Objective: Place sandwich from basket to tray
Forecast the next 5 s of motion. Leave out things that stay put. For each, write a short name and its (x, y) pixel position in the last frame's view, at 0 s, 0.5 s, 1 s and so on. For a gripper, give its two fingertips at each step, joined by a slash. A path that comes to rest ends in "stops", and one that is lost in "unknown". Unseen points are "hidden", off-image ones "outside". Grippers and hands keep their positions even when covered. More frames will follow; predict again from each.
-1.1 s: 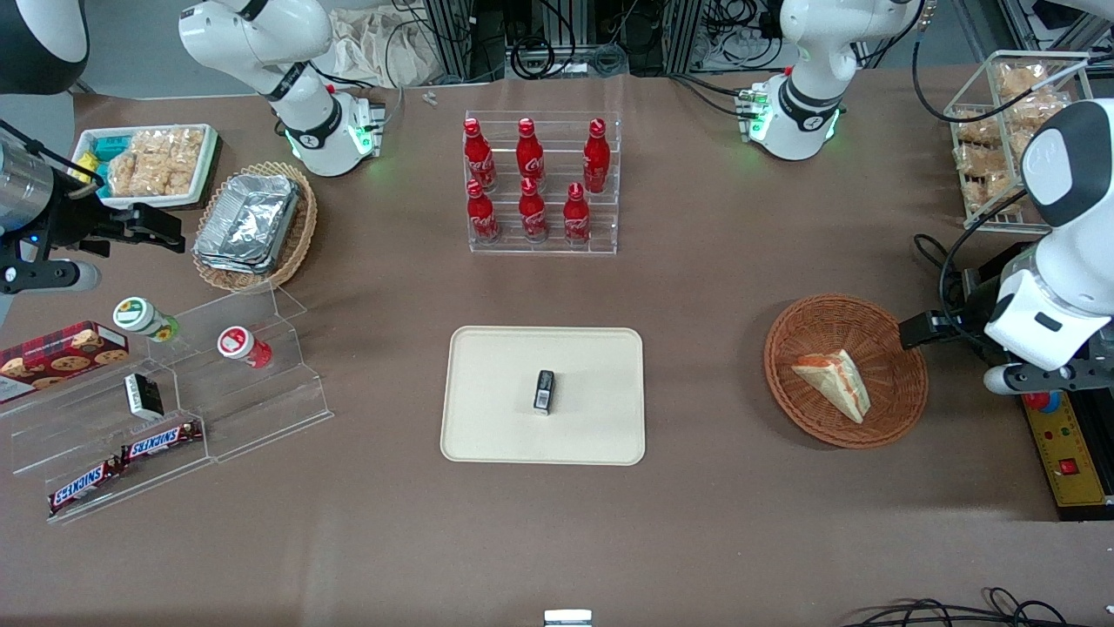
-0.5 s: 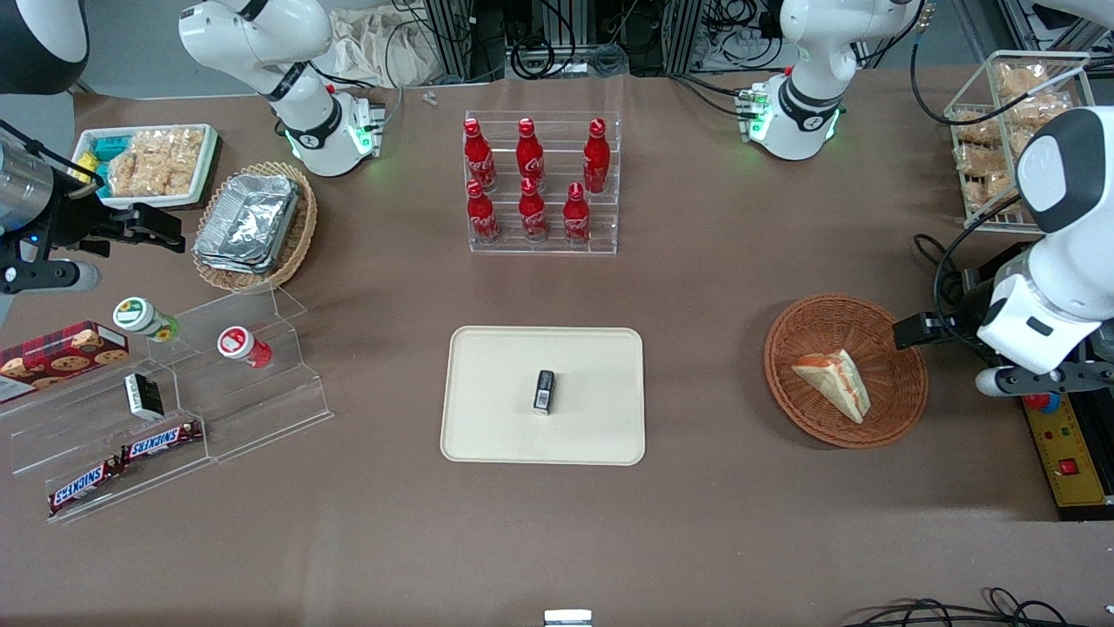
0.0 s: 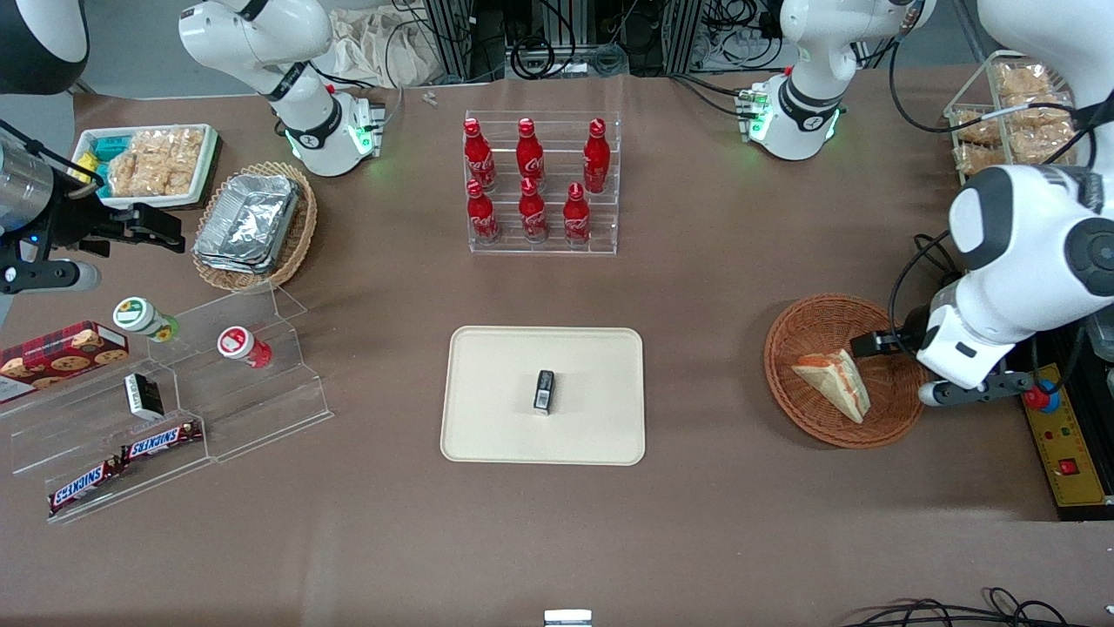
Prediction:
triangular sandwich: (835, 381) (835, 381) (835, 381) (835, 382) (835, 386) (825, 366) (772, 342) (693, 364) (627, 384) stops
gripper: (857, 362)/(910, 353) (842, 381)/(884, 361) (826, 391)/(863, 368) (826, 389)/(850, 372) (839, 385)/(845, 380) (833, 365)/(839, 360) (775, 336)/(783, 332) (661, 338)/(670, 338) (618, 366)/(625, 367) stops

